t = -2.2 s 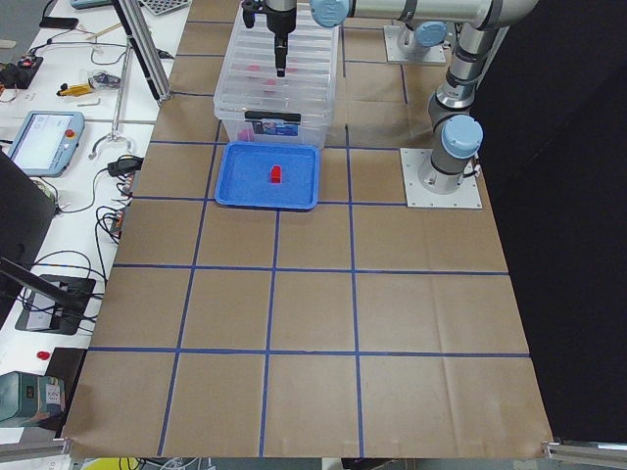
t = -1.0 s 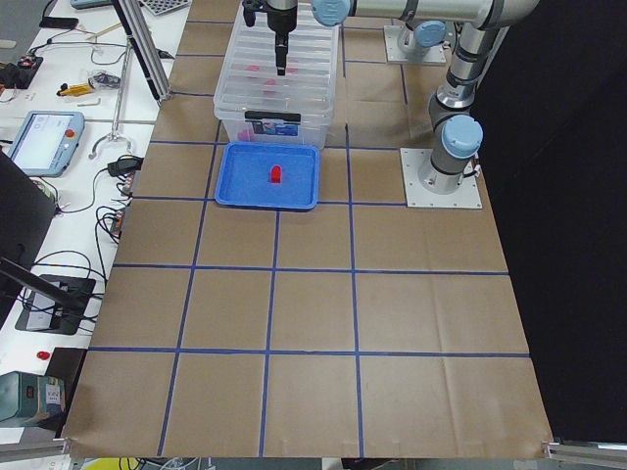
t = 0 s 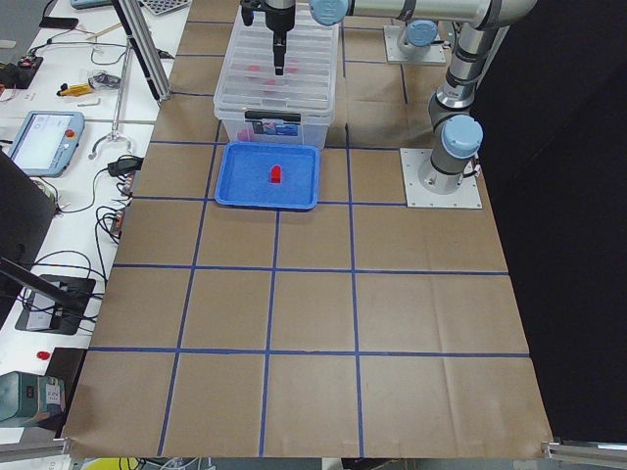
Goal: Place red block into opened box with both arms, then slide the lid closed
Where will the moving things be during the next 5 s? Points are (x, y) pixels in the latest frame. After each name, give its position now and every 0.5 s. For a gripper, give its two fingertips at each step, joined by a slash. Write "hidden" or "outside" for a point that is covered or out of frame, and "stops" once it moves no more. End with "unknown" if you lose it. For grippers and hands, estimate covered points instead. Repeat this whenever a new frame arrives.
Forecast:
clear ribbed box lid: (280, 57) (280, 57) (280, 55) (280, 51) (281, 46) (282, 42) (283, 34) (284, 28) (284, 24) stops
robot's left gripper: (280, 75)/(281, 55) (280, 74)/(281, 54) (280, 74)/(281, 54) (279, 74)/(280, 54) (280, 74)/(281, 54) (279, 75)/(284, 56) (277, 82)/(290, 64) (272, 91)/(295, 78) (267, 103)/(295, 96) (261, 126)/(290, 123) (265, 153)/(292, 150)
robot's right gripper: (299, 1)/outside (304, 7)/outside (305, 7)/outside (305, 1)/outside outside outside outside outside outside outside outside

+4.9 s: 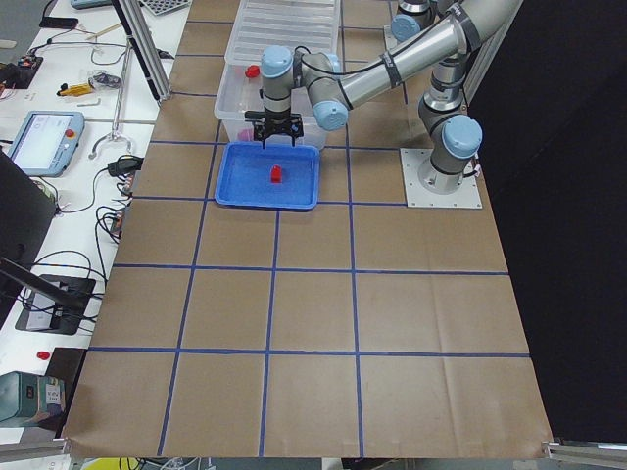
red block: (276, 174) (276, 174) (276, 173) (277, 170) (277, 168) (278, 149) (279, 121) (279, 102) (279, 100) hidden hidden
robot's left gripper: (266, 147)/(293, 145) (265, 168)/(290, 165) (268, 175)/(292, 172) (270, 175)/(288, 174) (273, 170)/(283, 170) (271, 146)/(281, 146) (275, 120)/(285, 119) (274, 102)/(284, 100) (275, 101)/(285, 100) (277, 114)/(286, 113) (278, 122)/(286, 120)

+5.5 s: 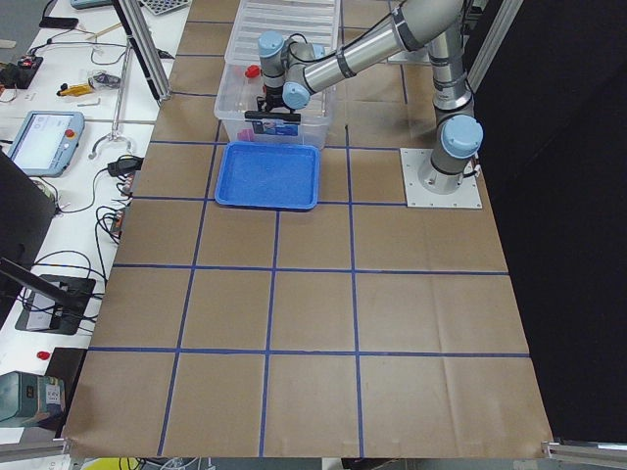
robot's left gripper: (271, 120)/(291, 117) (270, 104)/(293, 99) (277, 76)/(302, 70) (282, 68)/(307, 59) (280, 67)/(297, 50) (284, 68)/(288, 49) stops

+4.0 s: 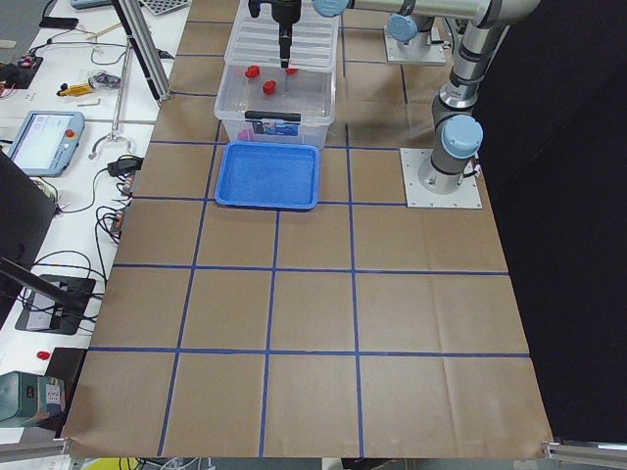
clear ribbed box lid: (285, 22) (284, 25) (283, 29) (283, 33) (283, 37) (282, 41) (282, 44) (281, 47) stops
robot's right gripper: outside outside outside outside outside outside outside outside outside (309, 0)/outside (308, 4)/outside

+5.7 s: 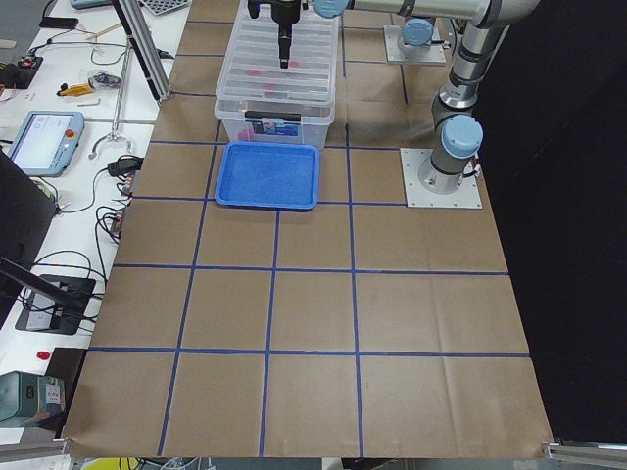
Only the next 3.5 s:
robot's right gripper: (308, 10)/(310, 3) (308, 14)/(310, 7) (308, 15)/(309, 8) (306, 12)/(307, 5) outside outside stops

